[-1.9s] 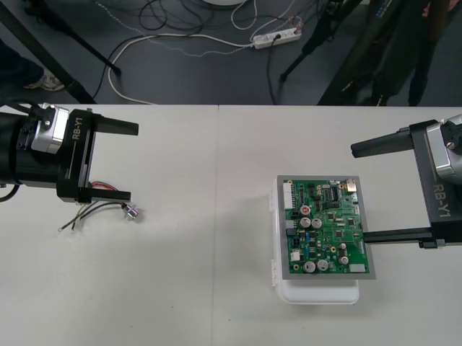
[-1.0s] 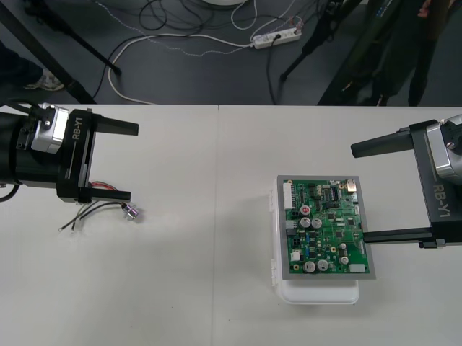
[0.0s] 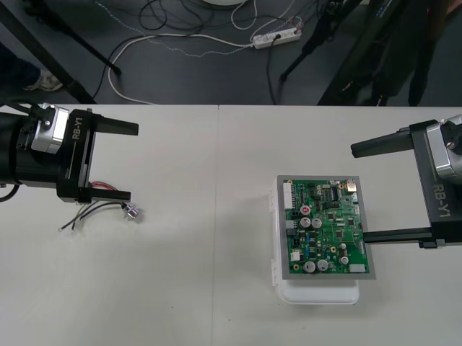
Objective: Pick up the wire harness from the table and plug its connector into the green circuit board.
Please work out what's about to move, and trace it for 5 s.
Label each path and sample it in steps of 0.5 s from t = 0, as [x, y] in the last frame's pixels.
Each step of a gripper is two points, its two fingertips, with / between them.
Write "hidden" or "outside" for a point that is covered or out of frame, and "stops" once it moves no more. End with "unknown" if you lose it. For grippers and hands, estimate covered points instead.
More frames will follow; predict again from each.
robot's left gripper: [127, 196]/[136, 137] [127, 196]/[136, 137] [127, 196]/[136, 137] [127, 196]/[136, 137] [127, 196]/[136, 137] [127, 196]/[136, 138] [127, 197]/[136, 138] [127, 197]/[136, 138] [127, 197]/[136, 138] [123, 210]/[130, 157] [106, 210]/[114, 160]
robot's right gripper: [363, 229]/[352, 154] [363, 229]/[352, 154] [363, 229]/[352, 154] [363, 229]/[352, 154] [363, 229]/[352, 154] [351, 234]/[340, 163] [372, 240]/[360, 162] [373, 238]/[369, 161] [351, 254]/[347, 177] [325, 246]/[326, 173] [296, 246]/[294, 171]

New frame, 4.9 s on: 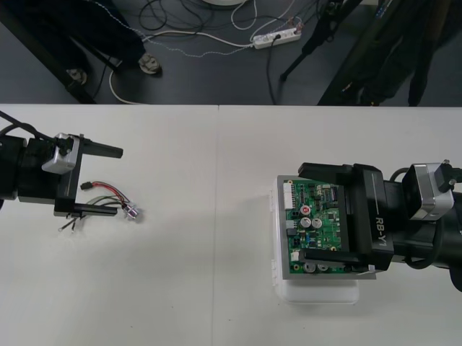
robot's left gripper: [113, 211]/[119, 160] [80, 221]/[105, 177] [77, 204]/[116, 189] [81, 195]/[117, 209] [90, 181]/[106, 217] [127, 182]/[114, 221] [133, 195]/[114, 230] [135, 187]/[116, 221] [131, 191]/[113, 223] [129, 200]/[113, 227] [126, 209]/[119, 222]
robot's right gripper: [301, 244]/[300, 170] [287, 246]/[285, 172] [285, 243]/[283, 172] [284, 243]/[282, 173] [280, 246]/[279, 174] [280, 247]/[279, 174] stops

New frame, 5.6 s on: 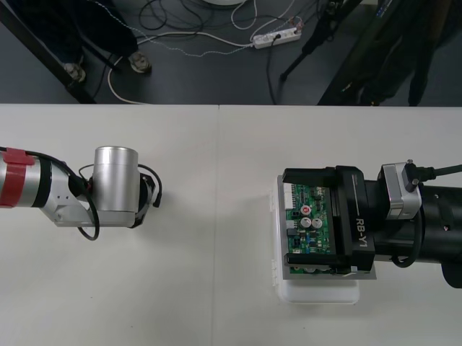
multicolored wire harness: hidden hidden hidden [105, 141] [101, 131] [121, 148] [144, 156] [170, 193] [196, 231] [220, 258] [236, 245]
robot's left gripper: [137, 200]/[133, 211] [144, 177]/[144, 189] [134, 155]/[138, 166] [116, 112]/[123, 119] [93, 107]/[98, 99] [109, 146]/[111, 130] [140, 178]/[139, 160] [163, 225]/[166, 206] [190, 319]/[201, 297] [208, 333]/[218, 314] [229, 317]/[237, 301]
robot's right gripper: [285, 249]/[283, 176] [286, 249]/[283, 175] [286, 249]/[283, 175] [292, 247]/[288, 171] [297, 248]/[292, 169] [302, 249]/[294, 171] [329, 261]/[311, 178] [361, 266]/[334, 177] [373, 254]/[350, 165] [374, 221]/[343, 135] [356, 215]/[318, 139]

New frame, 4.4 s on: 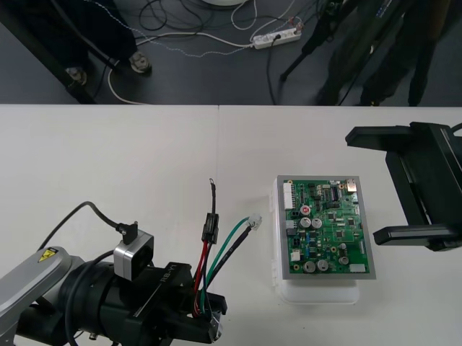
multicolored wire harness: [217, 261] [233, 248] [250, 234] [260, 231] [270, 234] [271, 232] stops
robot's left gripper: [206, 336]/[216, 315] [222, 321]/[231, 304] [240, 297]/[247, 283] [246, 295]/[254, 283] [258, 301]/[266, 289] [259, 298]/[267, 286] stops
robot's right gripper: [378, 225]/[351, 138] [359, 215]/[323, 136] [338, 192]/[301, 128] [311, 173]/[274, 126] [289, 186]/[244, 137] [297, 183]/[243, 134] [284, 171]/[253, 142] [283, 160]/[263, 142] [308, 177]/[251, 128] [318, 182]/[264, 136] [334, 185]/[284, 141]

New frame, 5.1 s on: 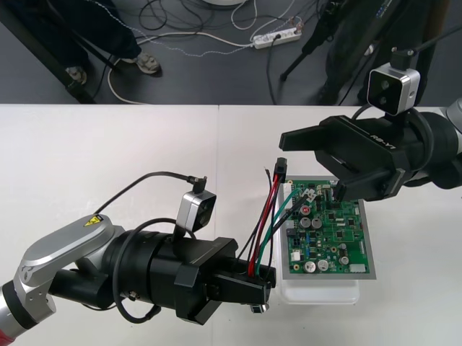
multicolored wire harness: [272, 230] [272, 230] [272, 230] [273, 231] [272, 230] [270, 229] [267, 212] [273, 202] [298, 208] [316, 207] [308, 180]
robot's left gripper: [260, 298]/[267, 286] [260, 298]/[267, 286] [260, 298]/[267, 286] [260, 298]/[267, 286] [260, 298]/[267, 286] [256, 302]/[270, 280] [256, 297]/[275, 261] [231, 233]/[239, 197] [193, 200]/[197, 167] [196, 194]/[191, 145] [223, 181]/[216, 125]
robot's right gripper: [334, 185]/[284, 142] [319, 186]/[267, 141] [315, 190]/[264, 149] [298, 180]/[276, 162] [290, 174]/[283, 169] [290, 174]/[283, 169] [290, 174]/[283, 169] [307, 171]/[300, 165] [356, 162]/[350, 155] [351, 174]/[348, 166] [333, 150]/[332, 142]

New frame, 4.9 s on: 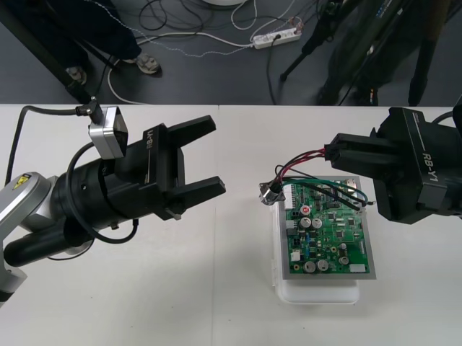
multicolored wire harness: [310, 180] [296, 177] [279, 185] [278, 193] [281, 198] [288, 200] [291, 199] [290, 193] [289, 184] [289, 178] [289, 177]
robot's left gripper: [217, 185]/[211, 130] [244, 186]/[239, 125] [267, 190]/[264, 126] [274, 195]/[272, 133] [274, 194]/[273, 132] [269, 194]/[268, 133] [269, 188]/[266, 129] [272, 181]/[265, 125] [275, 176]/[266, 122] [278, 177]/[268, 124] [279, 174]/[268, 121]
robot's right gripper: [335, 151]/[334, 143] [312, 150]/[313, 143] [295, 158]/[295, 150] [299, 169]/[300, 161] [288, 177]/[289, 167] [304, 178]/[305, 169] [304, 178]/[305, 170] [300, 176]/[301, 168] [295, 160]/[296, 152] [295, 150]/[296, 142] [295, 150]/[296, 142]

